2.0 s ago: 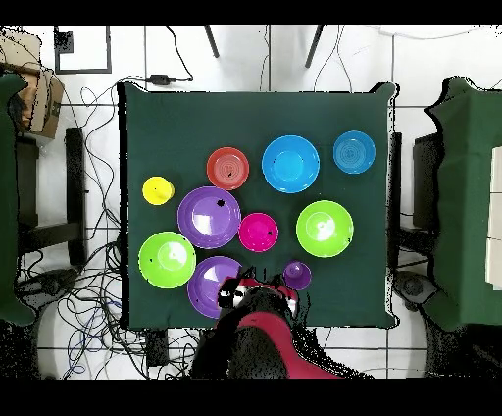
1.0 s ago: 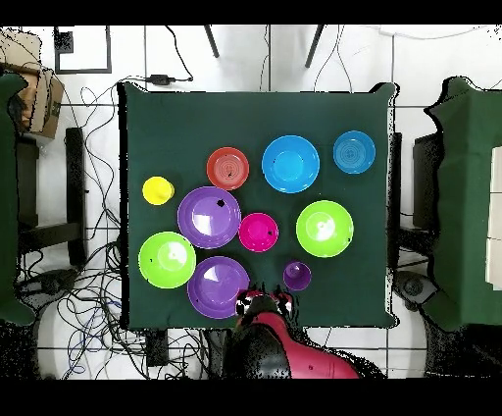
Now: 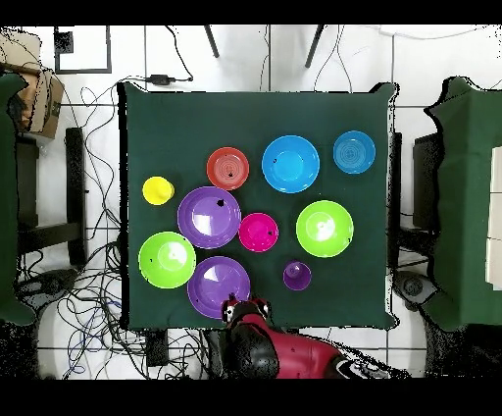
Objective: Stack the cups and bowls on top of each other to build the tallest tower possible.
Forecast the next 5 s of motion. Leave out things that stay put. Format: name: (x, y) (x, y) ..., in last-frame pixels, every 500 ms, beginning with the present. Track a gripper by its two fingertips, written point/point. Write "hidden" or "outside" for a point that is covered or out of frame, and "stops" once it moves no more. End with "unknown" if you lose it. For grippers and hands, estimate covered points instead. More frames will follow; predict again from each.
gripper: (235, 294)/(250, 294) (230, 299)/(244, 299) (227, 300)/(241, 299) (227, 291)/(241, 291) (232, 276)/(247, 276) (238, 253)/(253, 254) (247, 225)/(263, 226) (257, 215)/(272, 216) (272, 216)/(287, 218) (278, 222)/(293, 223) (271, 226)/(286, 226)

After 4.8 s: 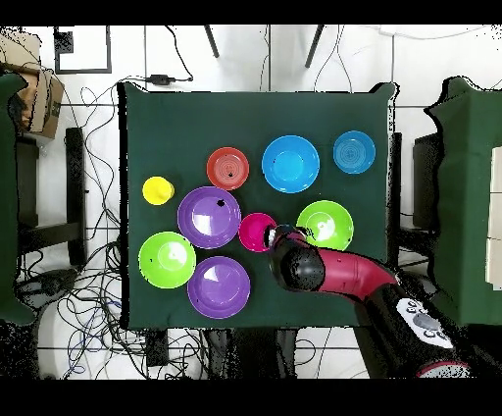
gripper: (274, 226)/(288, 226) (266, 226)/(281, 226) (257, 231)/(271, 231) (253, 236)/(266, 235) (252, 235)/(266, 234) (251, 231)/(266, 229) (252, 223)/(267, 222) (254, 221)/(270, 219) (254, 220)/(270, 219) (249, 219)/(265, 218) (238, 215)/(254, 214)

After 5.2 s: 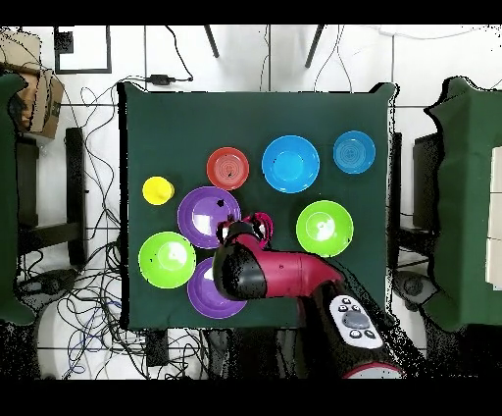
small pink bowl: (256, 230) (256, 230) (256, 230) (256, 230) (256, 230) (260, 239) (258, 237) (258, 236) (259, 229) (256, 224) (266, 213)
large purple bowl: (209, 217) (209, 217) (209, 217) (209, 217) (209, 217) (215, 220) (210, 228) (209, 229) (210, 227) (211, 225) (218, 225)
lime green bowl: (167, 260) (167, 260) (167, 260) (167, 260) (167, 260) (167, 260) (164, 270) stops
gripper: (235, 215)/(251, 214) (238, 218)/(253, 217) (239, 224)/(255, 223) (235, 229)/(250, 228) (234, 234)/(249, 234) (233, 238)/(247, 238) (241, 234)/(241, 234) (241, 234)/(241, 234) (242, 228)/(242, 228) (239, 225)/(240, 225) (233, 222)/(239, 222)

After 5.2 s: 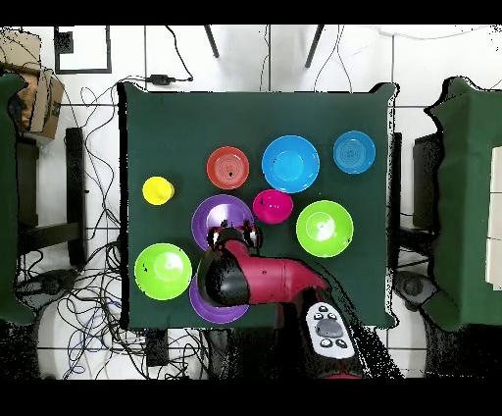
small pink bowl: (273, 206) (277, 218) (276, 213) stops
gripper: (229, 221)/(245, 220) (232, 221)/(247, 220) (233, 220)/(249, 220) (245, 219)/(260, 220) (250, 218)/(265, 219) (249, 222)/(264, 222) (241, 225)/(256, 222) (230, 235)/(243, 224) (205, 253)/(210, 236) (187, 273)/(188, 256) (220, 271)/(218, 255)

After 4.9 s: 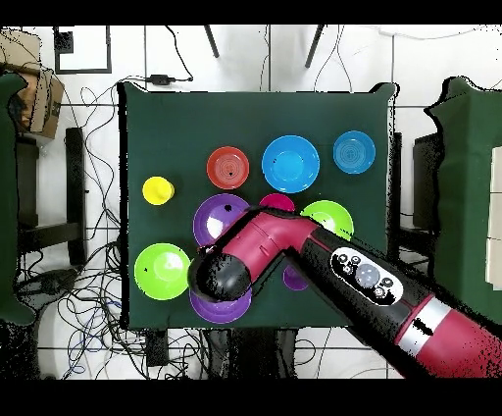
small pink bowl: (276, 213) (276, 213) (276, 213) (276, 213) (276, 213) (276, 213) (275, 217) (275, 228) (278, 228) (282, 227) (286, 221)
gripper: (215, 273)/(213, 257) (232, 258)/(227, 243) (247, 245)/(242, 230) (258, 236)/(255, 221) (269, 233)/(267, 218) (273, 238)/(269, 224) (278, 248)/(273, 235) (282, 253)/(277, 241) (286, 254)/(280, 241) (294, 251)/(289, 237) (297, 247)/(292, 232)

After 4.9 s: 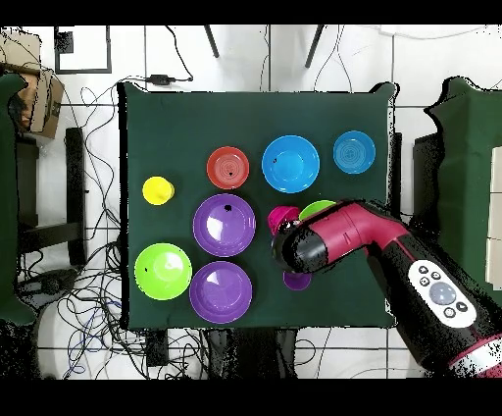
gripper: (297, 247)/(292, 233) (290, 243)/(286, 228) (282, 238)/(277, 223) (274, 235)/(269, 220) (264, 236)/(258, 221) (263, 237)/(252, 227) (269, 238)/(256, 231) (279, 237)/(266, 230) (290, 221)/(276, 214) (290, 215)/(276, 209) (289, 219)/(275, 214)

